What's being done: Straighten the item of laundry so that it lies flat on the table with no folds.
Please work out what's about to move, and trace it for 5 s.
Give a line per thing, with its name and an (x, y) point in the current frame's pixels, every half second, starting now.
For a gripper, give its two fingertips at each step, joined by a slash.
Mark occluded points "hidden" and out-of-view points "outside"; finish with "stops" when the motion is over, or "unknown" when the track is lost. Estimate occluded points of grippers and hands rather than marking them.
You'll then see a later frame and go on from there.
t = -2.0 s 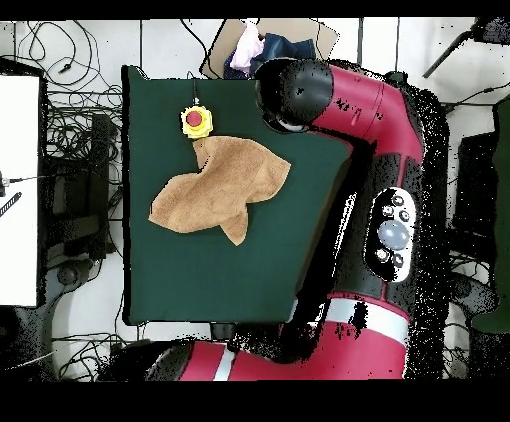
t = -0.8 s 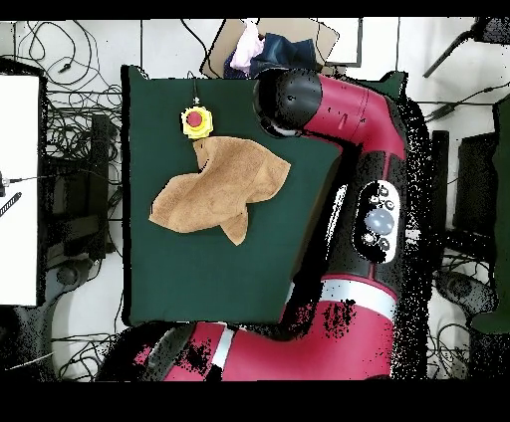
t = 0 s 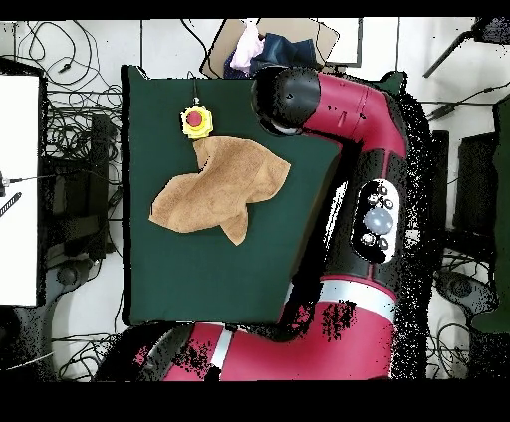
gripper: (290, 98)/(306, 104) (291, 95)/(308, 100) (293, 90)/(310, 96) (293, 89)/(310, 95) (293, 91)/(310, 97) (292, 93)/(309, 99) (293, 89)/(310, 94) (298, 87)/(315, 93) (334, 81)/(353, 90) (397, 83)/(417, 93) (381, 88)/(400, 98)

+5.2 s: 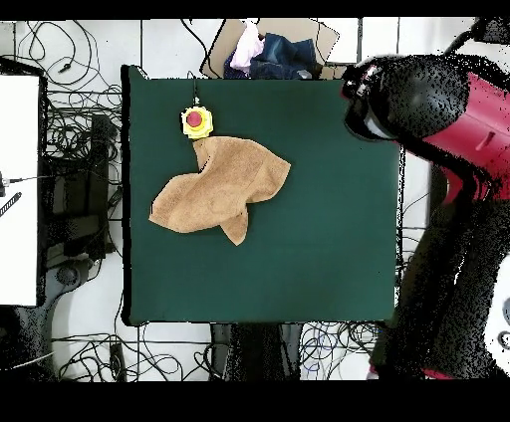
gripper: (373, 85)/(392, 94) (354, 84)/(372, 92) (319, 78)/(338, 85) (297, 85)/(315, 90) (313, 85)/(331, 91) (319, 86)/(337, 92) (313, 87)/(331, 93) (311, 87)/(329, 93) (309, 92)/(327, 98) (299, 93)/(317, 99) (278, 106)/(296, 113)

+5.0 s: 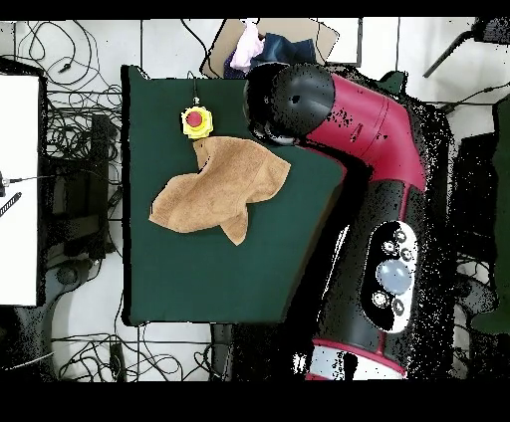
gripper: (278, 106)/(296, 113) (269, 109)/(287, 116) (270, 109)/(288, 116) (269, 114)/(287, 121) (272, 119)/(289, 126) (306, 115)/(322, 123) (317, 119)/(332, 127) (312, 128)/(326, 136) (307, 129)/(322, 136) (293, 120)/(308, 127) (272, 111)/(288, 117)

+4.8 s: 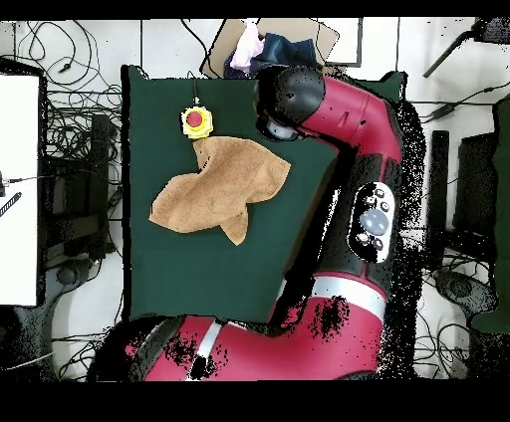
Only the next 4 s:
gripper: (280, 114)/(296, 121) (274, 112)/(290, 119) (278, 120)/(293, 126) (280, 120)/(294, 126) (285, 119)/(299, 125) (289, 121)/(303, 126) (289, 114)/(303, 120) (290, 109)/(304, 115) (289, 105)/(304, 111)

